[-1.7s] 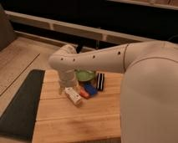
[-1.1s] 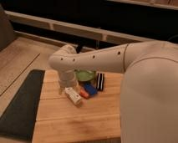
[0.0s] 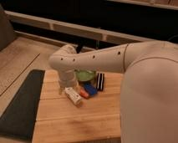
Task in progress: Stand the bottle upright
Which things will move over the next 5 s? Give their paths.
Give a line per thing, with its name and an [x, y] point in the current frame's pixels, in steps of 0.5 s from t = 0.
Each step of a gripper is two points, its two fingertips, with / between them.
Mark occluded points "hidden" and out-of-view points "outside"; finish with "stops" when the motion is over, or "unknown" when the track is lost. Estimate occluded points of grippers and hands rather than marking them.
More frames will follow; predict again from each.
robot's right gripper: [62, 94]/[79, 92] [62, 94]/[79, 92] [64, 91]/[79, 84] [63, 89]/[75, 78] [63, 86]/[75, 74] [66, 80]/[76, 68] [66, 82]/[74, 71] [65, 83]/[73, 72] [63, 84]/[70, 73] [62, 87]/[69, 76] [57, 88]/[66, 79]

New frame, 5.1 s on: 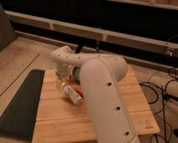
white bottle: [72, 94] [72, 94] [72, 94] [72, 94] [72, 94] [72, 94] [71, 95] [72, 96] [73, 94] [73, 91] [73, 87]
robot's right gripper: [58, 89]/[66, 80] [61, 90]/[70, 82] [61, 91]/[70, 82] [61, 92]/[70, 84] [60, 93]/[69, 85] [57, 94]/[66, 86] [58, 96]/[67, 87] [62, 94]/[68, 89] [64, 92]/[65, 91] [64, 87]/[65, 86] [62, 82]/[62, 81]

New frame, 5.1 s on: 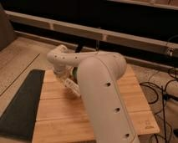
white bottle: [72, 87] [68, 85] [65, 85] [71, 83] [72, 76] [65, 79] stops
robot's right gripper: [60, 81]/[61, 80] [52, 78]/[53, 77] [51, 79]/[52, 78] [57, 80]/[57, 79] [61, 73]/[61, 71] [52, 75]/[52, 74] [55, 76]/[55, 73] [55, 79]/[55, 70] stops

